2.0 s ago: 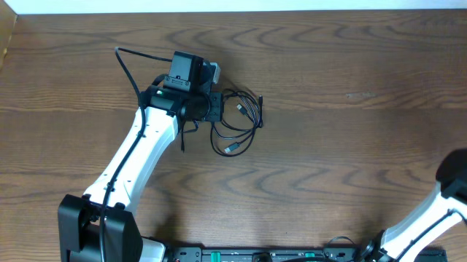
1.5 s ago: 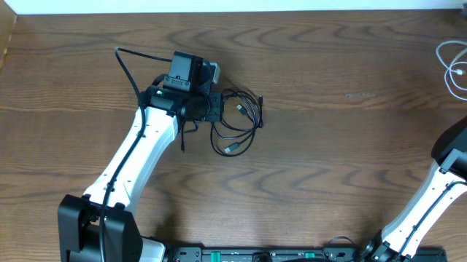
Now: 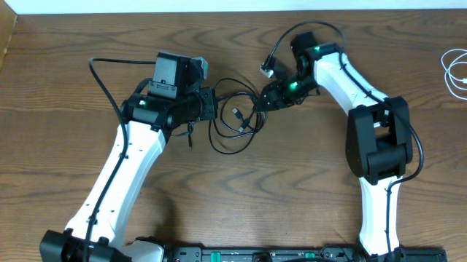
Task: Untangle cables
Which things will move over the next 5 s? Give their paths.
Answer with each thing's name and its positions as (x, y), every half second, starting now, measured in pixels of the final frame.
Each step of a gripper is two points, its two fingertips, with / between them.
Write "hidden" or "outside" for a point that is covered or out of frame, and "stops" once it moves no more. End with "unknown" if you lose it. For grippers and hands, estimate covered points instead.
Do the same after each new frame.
black cable: (242, 115) (250, 114) (269, 106) (320, 88) (343, 77) (355, 71) hidden hidden (460, 116) stops
black cable: (229, 117) (225, 106) (211, 96) (229, 103) (240, 118) (246, 131) (248, 131) (248, 131) (248, 131) (254, 111) (256, 98)
robot's left gripper: (215, 103)/(217, 103) (203, 86)/(204, 86) (149, 92)/(150, 92) (135, 98)/(136, 97) (158, 102)/(160, 102) (180, 102)/(182, 102) (185, 103)/(187, 103) (185, 103)/(186, 103) (186, 103)/(187, 103) (215, 54)/(216, 55) (198, 40)/(199, 39)
robot's right gripper: (255, 109)/(262, 108) (270, 110)/(270, 110) (302, 108)/(302, 108) (360, 101)/(360, 101) (372, 17)/(372, 17) (417, 20)/(417, 20) outside outside outside (343, 60)/(358, 63) (252, 88)/(263, 76)

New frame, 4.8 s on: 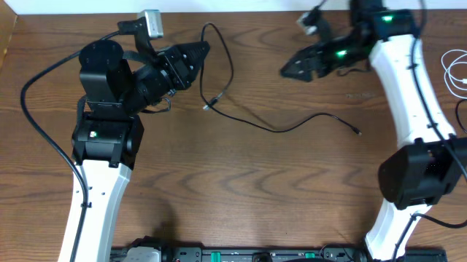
black cable: (257, 98) (255, 98) (254, 98) (265, 107) (276, 116) (351, 78) (412, 48) (417, 49) (421, 49) (425, 52) (427, 57)
robot's left gripper: (207, 45)/(208, 45) (193, 37)/(193, 36) (193, 39)/(193, 38) (193, 44)/(194, 43) (187, 94)/(193, 88) (182, 97)/(189, 92) (182, 90)/(188, 85) (185, 99)/(190, 94) (187, 97)/(192, 93) (192, 98)/(197, 94) (182, 113)/(207, 92)
robot's right gripper: (284, 72)/(298, 65) (233, 111)/(240, 97) (223, 124)/(226, 112) (213, 123)/(213, 123) (254, 108)/(254, 108) outside outside outside outside (435, 32)/outside (376, 22)/(412, 28)

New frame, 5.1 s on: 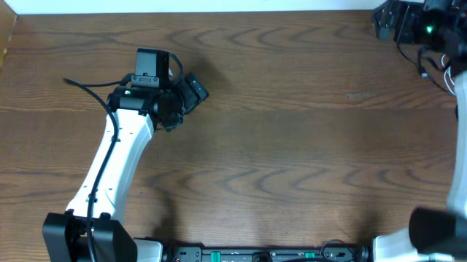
robot's left gripper: (182, 113)/(206, 91) (185, 115)/(203, 88) (184, 115)/(203, 88) (184, 115)/(203, 88) (185, 115)/(203, 87) (185, 115)/(203, 87) (176, 123)/(196, 96) (165, 116)/(199, 114) (153, 136)/(189, 144) (145, 146)/(182, 151) (141, 146)/(178, 150)
robot's right gripper: (372, 17)/(415, 19) (378, 50)/(428, 49) (368, 66)/(415, 65) (353, 116)/(399, 110) (344, 147)/(385, 144) stops

